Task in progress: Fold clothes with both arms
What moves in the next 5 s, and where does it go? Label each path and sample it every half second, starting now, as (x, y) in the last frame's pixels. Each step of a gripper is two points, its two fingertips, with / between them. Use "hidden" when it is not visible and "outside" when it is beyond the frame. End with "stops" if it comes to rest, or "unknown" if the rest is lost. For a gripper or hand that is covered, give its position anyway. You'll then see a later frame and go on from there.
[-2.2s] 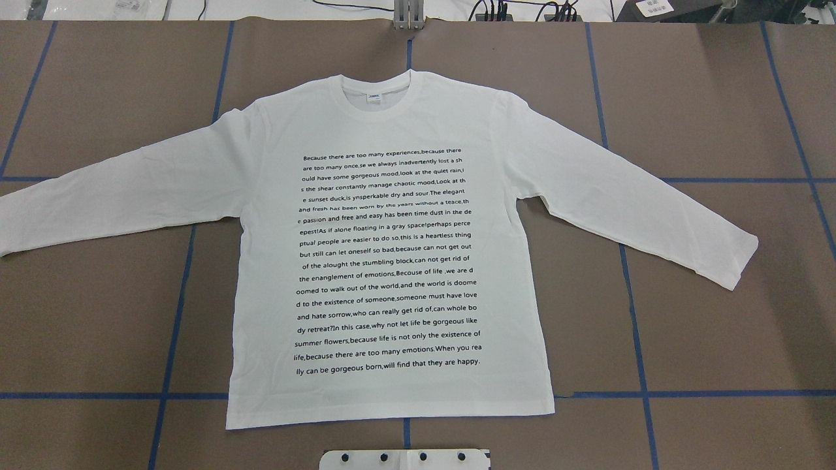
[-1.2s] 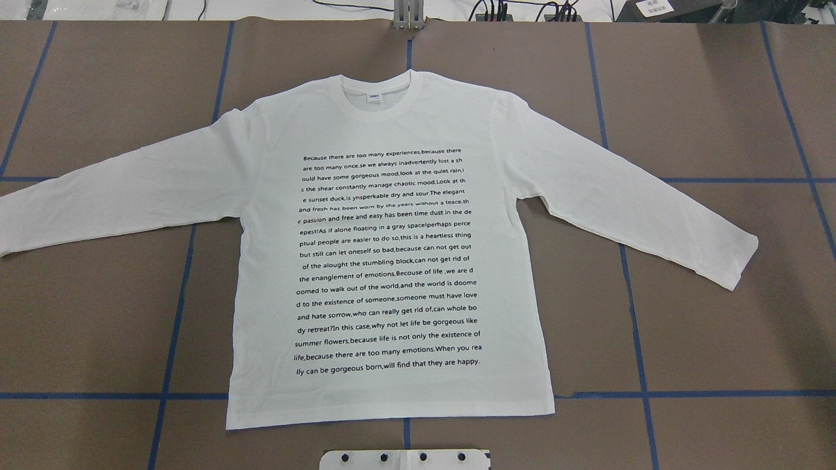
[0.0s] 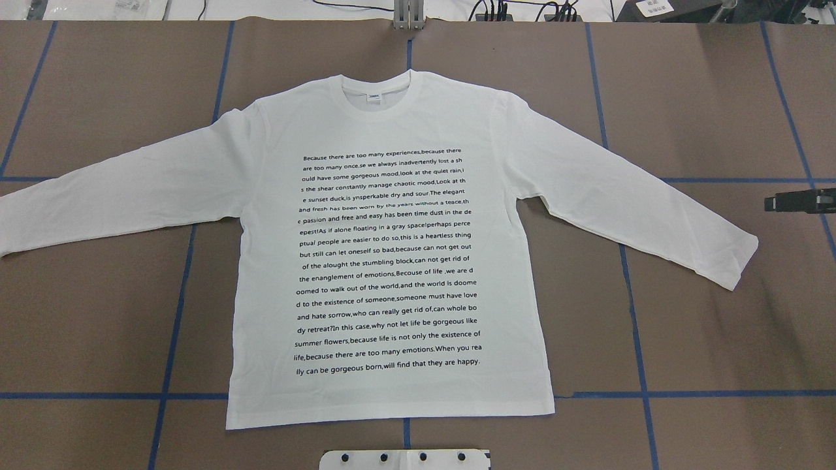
white printed long-sleeve shirt: (379, 244) (379, 244) (379, 244) (379, 244) (379, 244) (378, 244) (371, 244) (364, 243) (352, 244) stops
robot's right gripper: (766, 206)/(814, 206) (712, 249)/(756, 254) (707, 266)/(745, 271) (714, 268)/(743, 272) (726, 269)/(726, 269) (723, 241)/(723, 241) (657, 158)/(657, 158) (567, 82)/(567, 82) (439, 35)/(440, 35) (338, 40)/(339, 40) (311, 94)/(313, 94)

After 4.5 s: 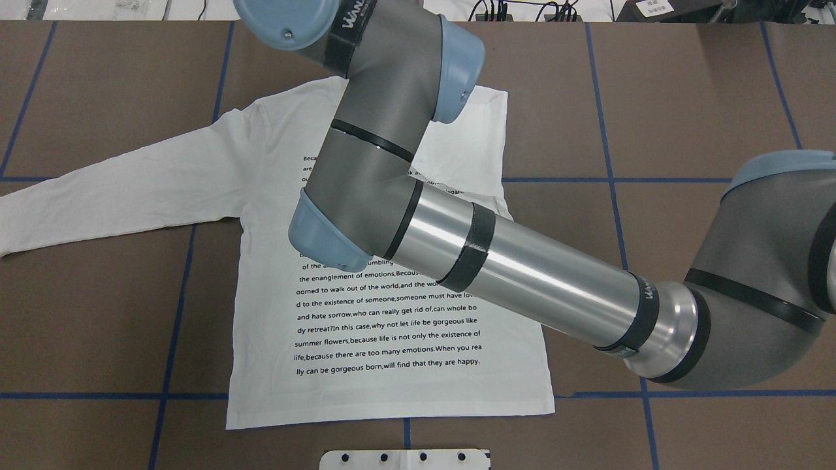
robot's right gripper: (336, 41)/(336, 41) (310, 96)/(314, 96) (281, 103)/(330, 106) (333, 109)/(385, 115) (365, 130)/(409, 139) (362, 150)/(399, 158) (367, 156)/(389, 161) (380, 160)/(380, 160) (344, 142)/(344, 142) (280, 111)/(305, 119) (256, 90)/(308, 109)

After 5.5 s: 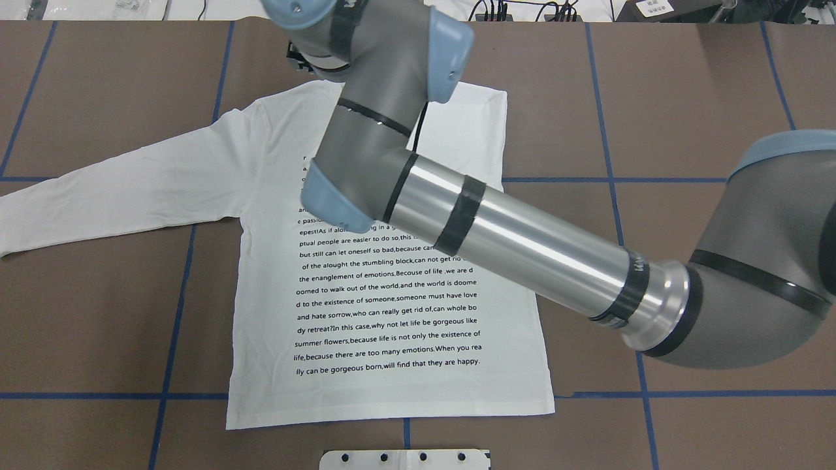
white printed long-sleeve shirt: (346, 245) (346, 245) (346, 245) (346, 245) (346, 245) (346, 245) (347, 245) (352, 245) (362, 247) (374, 249) (385, 253)
robot's left gripper: outside outside outside outside/(4, 238) outside/(17, 257) (3, 241)/(14, 250) (14, 240)/(15, 240) (57, 190)/(58, 191) (153, 114)/(154, 114) (305, 74)/(306, 74) (422, 92)/(423, 91)
robot's right gripper: (326, 74)/(381, 85) (499, 55)/(557, 51) (705, 57)/(759, 42) (780, 78)/(833, 61) (788, 87)/outside stops

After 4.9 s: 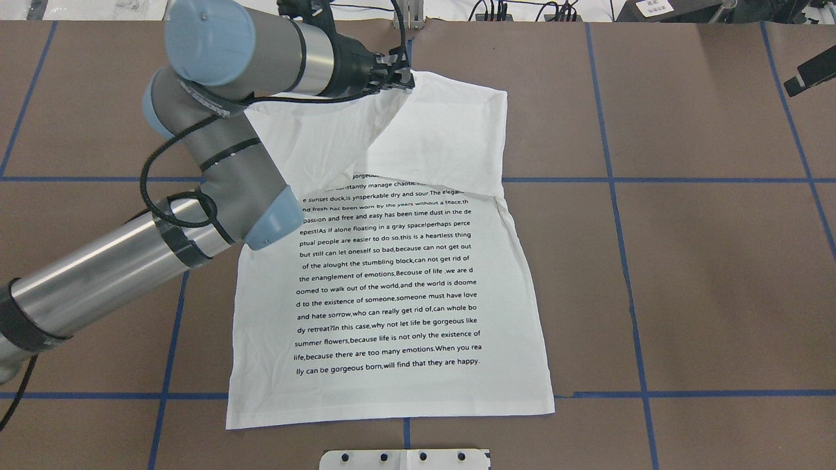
robot's left gripper: (411, 82)/(412, 81) (458, 154)/(459, 154) (461, 197)/(474, 194) (416, 200)/(461, 198) (379, 185)/(424, 185) (313, 194)/(360, 199) (248, 218)/(298, 224) (204, 284)/(256, 288) (206, 361)/(258, 361) (207, 391)/(257, 391) (221, 414)/(249, 414)
robot's right gripper: (790, 89)/outside (790, 89)/outside (789, 89)/outside (776, 85)/(831, 71) (736, 84)/(791, 74) (667, 126)/(727, 123) (596, 205)/(657, 208) (546, 300)/(607, 304) (533, 345)/(593, 350) stops

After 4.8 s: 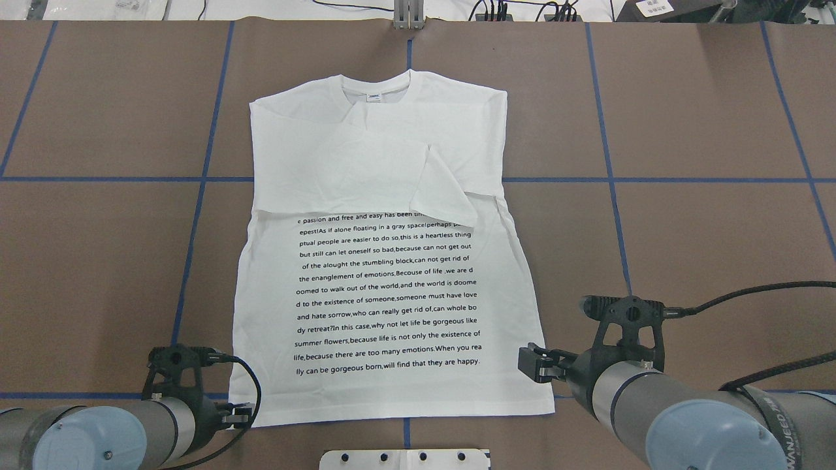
robot's left gripper: (217, 407)/(251, 408) (221, 417)/(249, 417) (222, 420)/(249, 420) (222, 421)/(248, 421) (227, 422)/(245, 422) (240, 424)/(240, 424) (250, 421)/(251, 421) stops
robot's right gripper: (531, 350)/(591, 354) (531, 351)/(590, 355) (530, 351)/(590, 355) (530, 351)/(589, 355) (530, 352)/(589, 356) (529, 351)/(587, 355) (529, 358)/(580, 362) (538, 378)/(570, 379) (536, 388)/(567, 389) (535, 395)/(563, 395) (536, 398)/(562, 398)

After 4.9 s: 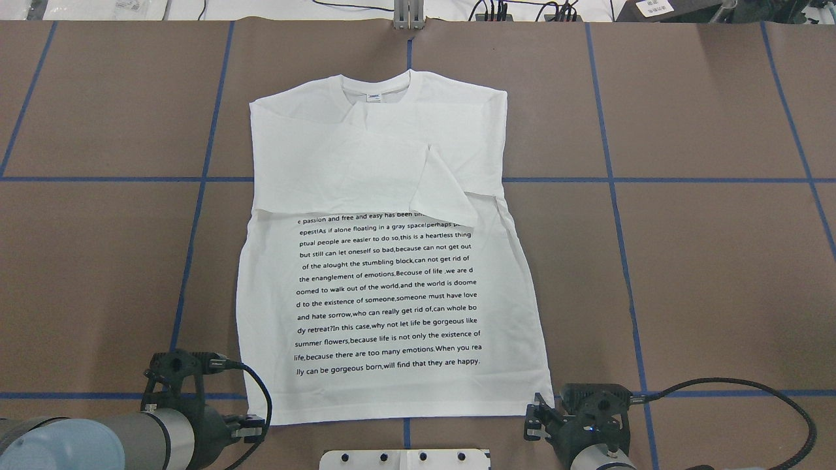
white printed long-sleeve shirt: (385, 253) (385, 253) (385, 253) (387, 253) (389, 280) (389, 274) (379, 215) (374, 205) (370, 197) stops
robot's left gripper: (254, 421)/(255, 421) (255, 420)/(255, 420) (254, 420)/(255, 420) (254, 422)/(255, 422) (211, 448)/(211, 448) (219, 361)/(220, 361) (198, 209)/(199, 209) (205, 122)/(205, 122) (220, 109)/(220, 109) (242, 145)/(243, 145) (252, 162)/(253, 162)
robot's right gripper: (536, 397)/(562, 397) (536, 401)/(556, 401) (540, 402)/(551, 402) (546, 393)/(547, 393) (595, 378)/(597, 378) (587, 305)/(589, 305) (556, 193)/(558, 193) (526, 122)/(528, 122) (504, 104)/(505, 104) (502, 113)/(503, 114) (497, 120)/(500, 121)

